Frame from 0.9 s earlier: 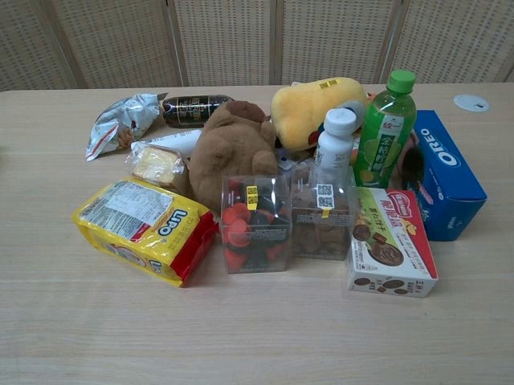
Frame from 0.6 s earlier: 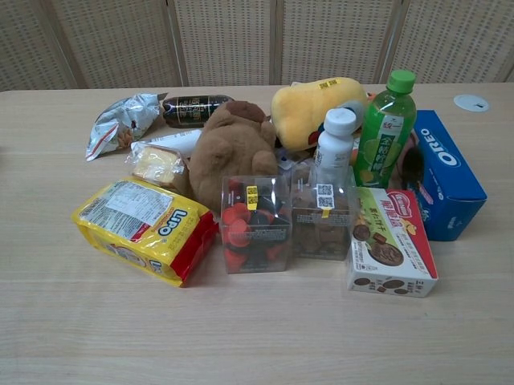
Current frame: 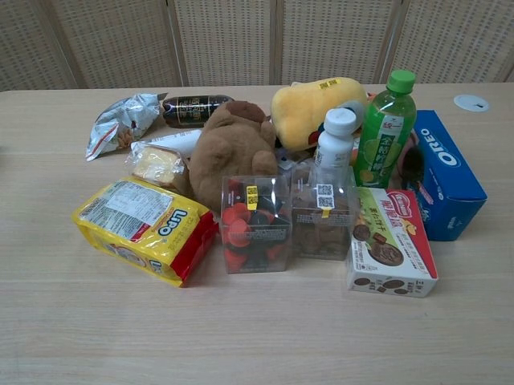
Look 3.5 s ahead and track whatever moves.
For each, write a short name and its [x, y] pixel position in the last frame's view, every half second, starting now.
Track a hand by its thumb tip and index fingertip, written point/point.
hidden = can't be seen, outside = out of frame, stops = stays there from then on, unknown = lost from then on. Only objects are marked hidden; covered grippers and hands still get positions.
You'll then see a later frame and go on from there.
bread in clear wrapper: [161, 169] [161, 169] [161, 169] [162, 169] [162, 167] [159, 157] [136, 107] [123, 78]
robot hand: outside [100, 172]/[137, 105] [146, 190]/[177, 130] [167, 187]/[190, 128] [170, 182]/[186, 129] [173, 168]/[178, 130] [144, 112]/[150, 68] [127, 79]/[133, 30]

